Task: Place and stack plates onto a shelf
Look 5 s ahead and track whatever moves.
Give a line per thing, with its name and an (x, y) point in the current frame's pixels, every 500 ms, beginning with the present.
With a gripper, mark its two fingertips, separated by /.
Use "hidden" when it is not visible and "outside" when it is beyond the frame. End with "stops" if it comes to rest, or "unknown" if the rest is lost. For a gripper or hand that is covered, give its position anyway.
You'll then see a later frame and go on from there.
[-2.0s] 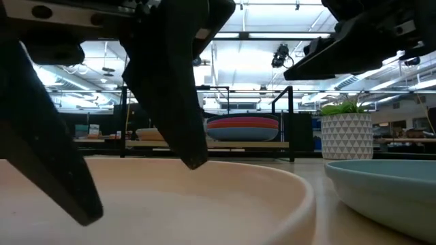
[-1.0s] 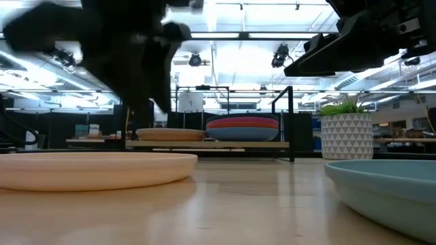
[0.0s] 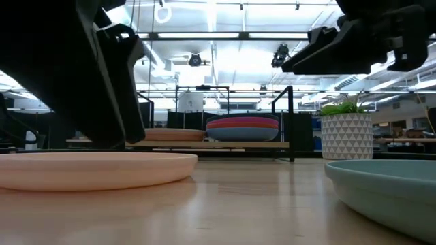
peach plate: (91, 170) (91, 170) (91, 170) (89, 170) (130, 127) (172, 88) (191, 70) (196, 72) (177, 107) (176, 120) (174, 125)
robot's left gripper: (138, 140)/(115, 141) (188, 93)/(168, 60) (108, 147)/(88, 156) (57, 190)/(41, 201) (107, 124)/(106, 124) (178, 84)/(178, 85) (185, 67)/(184, 67) (210, 52)/(209, 52) (191, 97)/(191, 97) (182, 115)/(183, 115) (187, 90)/(190, 90)
robot's right gripper: (291, 72)/(281, 70) (289, 81)/(280, 75) (288, 75)/(280, 69) (291, 72)/(282, 67) (292, 70)/(282, 67) (302, 76)/(289, 77) (317, 78)/(302, 80) (319, 78)/(304, 80) (319, 77)/(304, 79) (317, 70)/(302, 71) (318, 72)/(302, 72)

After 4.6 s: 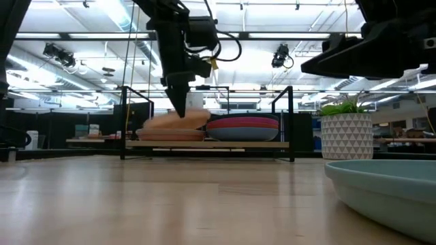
peach plate: (176, 121) (173, 126) stops
pale green plate: (431, 195) (431, 195) (431, 195) (431, 195) (431, 195) (431, 195) (431, 195) (431, 195) (431, 195) (431, 195) (418, 188)
robot's left gripper: (182, 116)/(182, 116) (189, 86)/(192, 85) (211, 55)/(208, 50) (259, 36)/(254, 36) (243, 100)/(232, 102) (240, 142)/(231, 144) (236, 126)/(229, 130) (258, 96)/(262, 93) (262, 92)/(269, 90) (260, 91)/(267, 91) (260, 90)/(266, 90)
robot's right gripper: (316, 67)/(301, 69) (318, 71)/(302, 71) (317, 84)/(303, 81) (319, 86)/(307, 85) (316, 64)/(307, 66) (310, 65)/(301, 66) (327, 61)/(307, 67) (426, 78)/(365, 93) outside/(398, 88) outside/(390, 94) outside/(373, 159)

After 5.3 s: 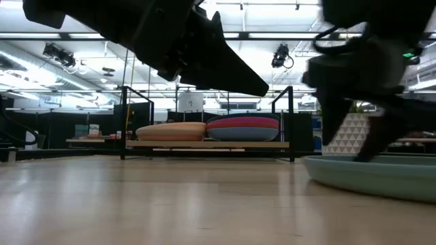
pale green plate: (399, 177) (392, 176) (392, 176) (392, 176) (392, 176) (391, 176) (330, 142) (255, 99) (204, 80) (192, 95) (179, 111)
robot's left gripper: (259, 89)/(266, 89) (259, 88)/(265, 90) (262, 97)/(268, 101) (272, 98)/(276, 102) (301, 101)/(295, 109) (316, 156)/(302, 171) (305, 169)/(302, 172) (240, 101)/(239, 101) (203, 66)/(203, 66) (191, 104)/(191, 104) (188, 105)/(188, 105)
robot's right gripper: (360, 166)/(329, 146) (398, 126)/(355, 123) outside outside outside outside outside (405, 99)/(371, 85) (376, 89)/(349, 84) (381, 107)/(352, 102) (377, 101)/(348, 97)

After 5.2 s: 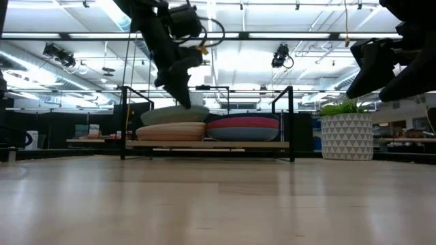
pale green plate: (175, 116) (171, 125) stops
robot's left gripper: (188, 107)/(188, 107) (188, 116)/(192, 116) (200, 121)/(205, 124) (198, 113)/(202, 117) (201, 105)/(204, 109) (215, 68)/(216, 63) (184, 44)/(180, 33) (142, 47)/(133, 38) (120, 42)/(109, 32) (102, 35)/(89, 25) (100, 31)/(89, 22)
robot's right gripper: (379, 99)/(349, 97) (378, 97)/(349, 95) (378, 96)/(349, 95) (379, 95)/(351, 95) (382, 98)/(353, 98) (374, 82)/(352, 85) (349, 43)/(335, 52) (348, 29)/(338, 39) (353, 7)/(345, 19) (348, 38)/(343, 49) (351, 43)/(344, 54)

